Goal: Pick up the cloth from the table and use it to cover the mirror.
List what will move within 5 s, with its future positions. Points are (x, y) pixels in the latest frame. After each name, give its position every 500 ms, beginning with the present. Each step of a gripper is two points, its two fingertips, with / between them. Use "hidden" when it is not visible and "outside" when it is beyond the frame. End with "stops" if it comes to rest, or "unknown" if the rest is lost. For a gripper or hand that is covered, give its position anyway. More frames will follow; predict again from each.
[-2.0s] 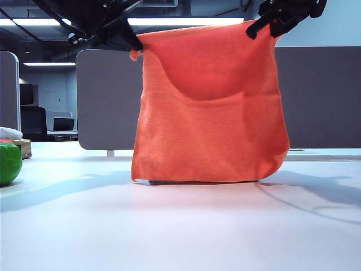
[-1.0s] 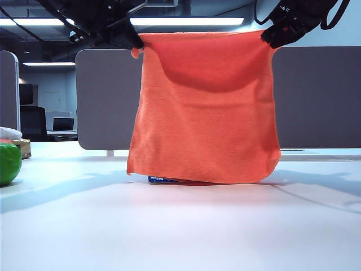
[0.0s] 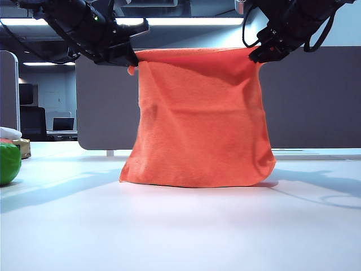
orange cloth: (200, 120) (201, 114) (202, 111) (197, 115) (195, 116) (191, 117) (191, 117) (190, 117) (191, 116) (196, 116) (195, 117)
robot's left gripper: (137, 66)/(138, 65) (138, 61)/(139, 61) (141, 59)/(142, 59) (141, 68)/(142, 68) (140, 75)/(141, 74) (131, 80)/(140, 79) (130, 80)/(142, 79) (130, 80)/(142, 79) (132, 80)/(144, 78) (138, 76)/(142, 75) (146, 75)/(147, 75)
robot's right gripper: (259, 62)/(261, 61) (259, 53)/(261, 52) (259, 55)/(260, 54) (256, 63)/(257, 61) (257, 68)/(259, 67) (266, 80)/(276, 73) (266, 77)/(275, 71) (253, 71)/(262, 66) (240, 58)/(249, 53) (249, 55)/(250, 54) (257, 58)/(259, 57)

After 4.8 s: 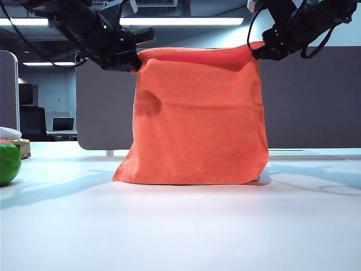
robot's left gripper: (143, 71)/(144, 70) (147, 79)/(148, 79) (147, 78)/(148, 78) (147, 78)/(147, 78) (147, 77)/(148, 77) (146, 79)/(147, 79) (148, 90)/(148, 90) (145, 95)/(150, 94) (123, 107)/(135, 106) (109, 113)/(121, 113) (110, 113)/(121, 114)
robot's right gripper: (258, 57)/(259, 56) (270, 45)/(274, 43) (253, 42)/(261, 41) (250, 53)/(258, 51) (251, 53)/(253, 53) (250, 65)/(251, 64) (250, 70)/(252, 70) (251, 86)/(253, 85) (252, 88)/(254, 87) (255, 89)/(265, 85) (261, 85)/(272, 80)

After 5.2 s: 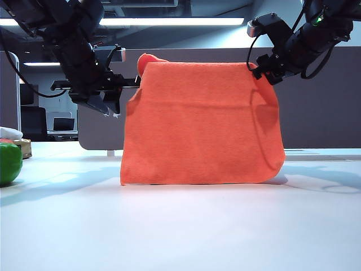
robot's left gripper: (111, 113)/(120, 114) (111, 113)/(120, 114) (111, 118)/(118, 118) (115, 107)/(115, 107) (112, 76)/(113, 76) (83, 15)/(84, 15) outside outside outside outside outside
robot's right gripper: (254, 85)/(264, 80) (250, 66)/(261, 61) (251, 49)/(263, 45) (271, 31)/(272, 30) (285, 20)/(287, 20) outside outside outside outside outside outside

